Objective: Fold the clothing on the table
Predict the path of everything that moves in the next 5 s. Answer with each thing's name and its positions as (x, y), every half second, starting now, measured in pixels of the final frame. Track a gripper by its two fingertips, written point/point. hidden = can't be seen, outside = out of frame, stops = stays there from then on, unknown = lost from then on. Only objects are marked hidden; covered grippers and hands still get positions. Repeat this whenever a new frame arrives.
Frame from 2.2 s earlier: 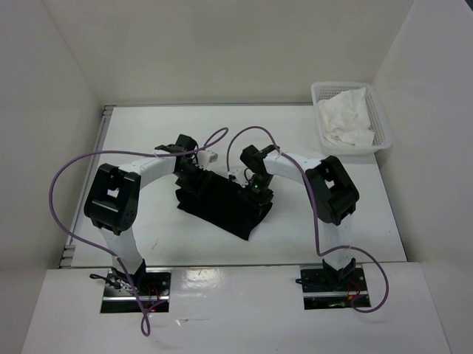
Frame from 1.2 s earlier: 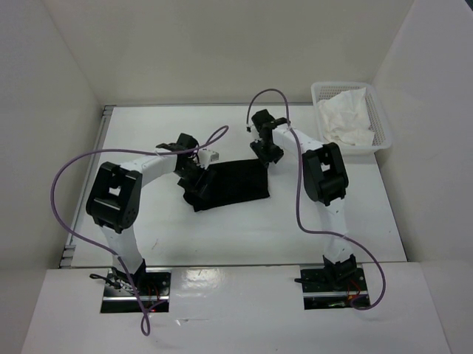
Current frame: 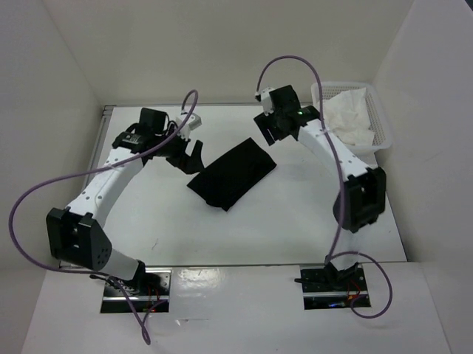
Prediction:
robot's left gripper: (189, 158)/(205, 170) (179, 191)/(192, 193) (188, 188)/(197, 188) (186, 186)/(194, 186) (180, 178)/(189, 180) (190, 182)/(197, 184) (195, 192)/(195, 192) (195, 192)/(195, 192) (198, 194)/(198, 194) stops
robot's right gripper: (269, 139)/(284, 130) (290, 166)/(306, 159) (292, 165)/(307, 158) (290, 169)/(305, 162) (289, 171)/(304, 164) (289, 171)/(304, 164) (288, 171)/(303, 164) (283, 172)/(298, 169) (276, 165)/(289, 163) (272, 155)/(284, 153) (268, 158)/(279, 155)

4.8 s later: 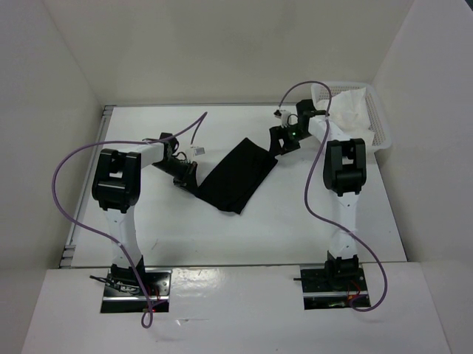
black garment: (236, 177) (236, 177) (236, 177) (236, 177) (236, 177) (236, 177) (236, 177) (236, 177) (237, 179) (234, 182) (232, 186)
robot's right gripper: (268, 157)/(280, 154) (270, 155)/(282, 151) (263, 150)/(275, 145) (261, 145)/(274, 140) (264, 157)/(277, 152) (266, 165)/(279, 159) (265, 165)/(276, 161) (266, 165)/(267, 165) (276, 165)/(276, 165) (270, 159)/(270, 159) (251, 167)/(251, 167)

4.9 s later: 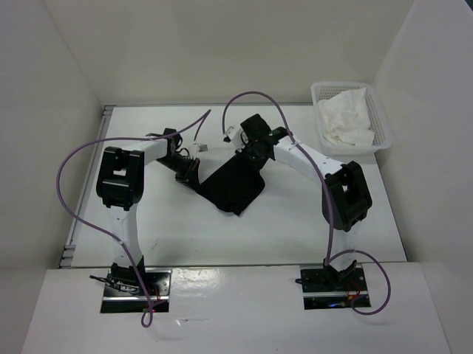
black garment: (232, 184) (231, 191) (228, 198) (225, 205) (220, 208) stops
robot's left gripper: (200, 191)/(200, 191) (200, 191)/(200, 191) (199, 192)/(199, 192) (199, 192)/(199, 192) (199, 192)/(199, 192) (197, 191)/(200, 191) (127, 164)/(145, 165) (93, 179)/(118, 175) (82, 184)/(107, 176) stops
robot's right gripper: (253, 167)/(253, 167) (245, 178)/(245, 178) (237, 190)/(237, 190) (230, 201)/(230, 201) (223, 213)/(224, 208) (204, 210)/(205, 196) (294, 172)/(314, 157) (350, 171)/(378, 175) (358, 170)/(386, 176) stops

